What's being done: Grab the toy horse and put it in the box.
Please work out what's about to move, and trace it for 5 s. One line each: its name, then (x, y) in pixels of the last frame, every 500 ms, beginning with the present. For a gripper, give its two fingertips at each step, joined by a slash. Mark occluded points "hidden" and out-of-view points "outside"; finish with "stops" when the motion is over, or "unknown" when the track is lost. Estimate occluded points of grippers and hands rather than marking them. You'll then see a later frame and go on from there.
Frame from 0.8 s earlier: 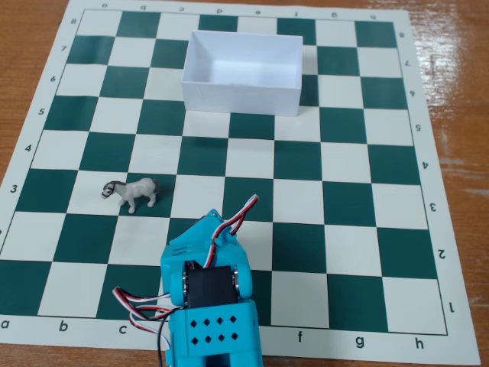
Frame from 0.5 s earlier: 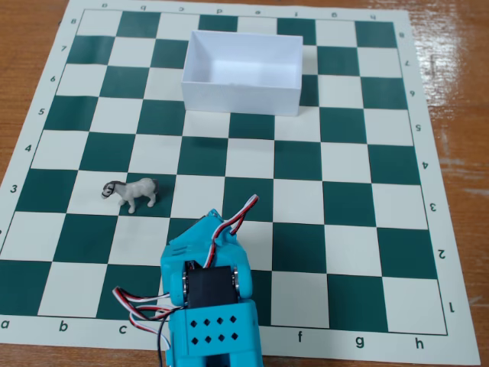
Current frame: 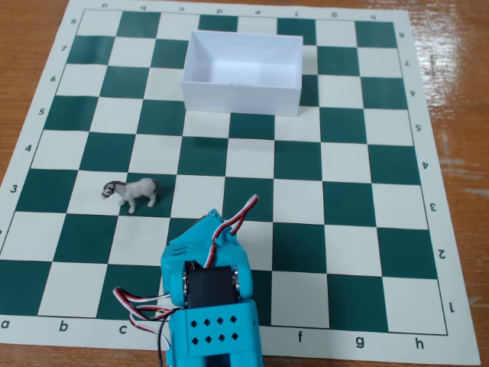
white toy horse: (131, 194) (131, 194) (131, 194) (131, 194) hidden hidden hidden hidden hidden hidden (217, 67)
gripper: outside outside outside (211, 351)/(223, 321) (199, 328)/(211, 294) (192, 313)/(203, 284) (189, 307)/(190, 304) (194, 267)/(195, 263) (242, 140)/(244, 136) (248, 122)/(250, 119) (245, 128)/(255, 100)

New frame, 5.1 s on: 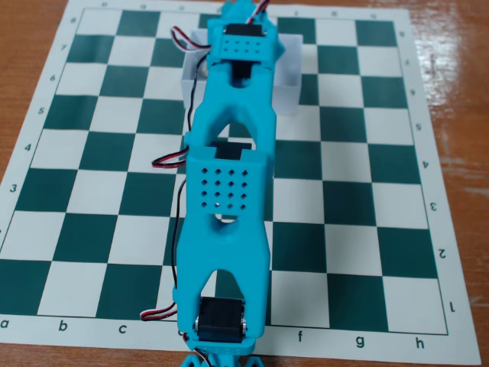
gripper: (244, 137)/(252, 115) (222, 347)/(222, 347) outside outside outside stops

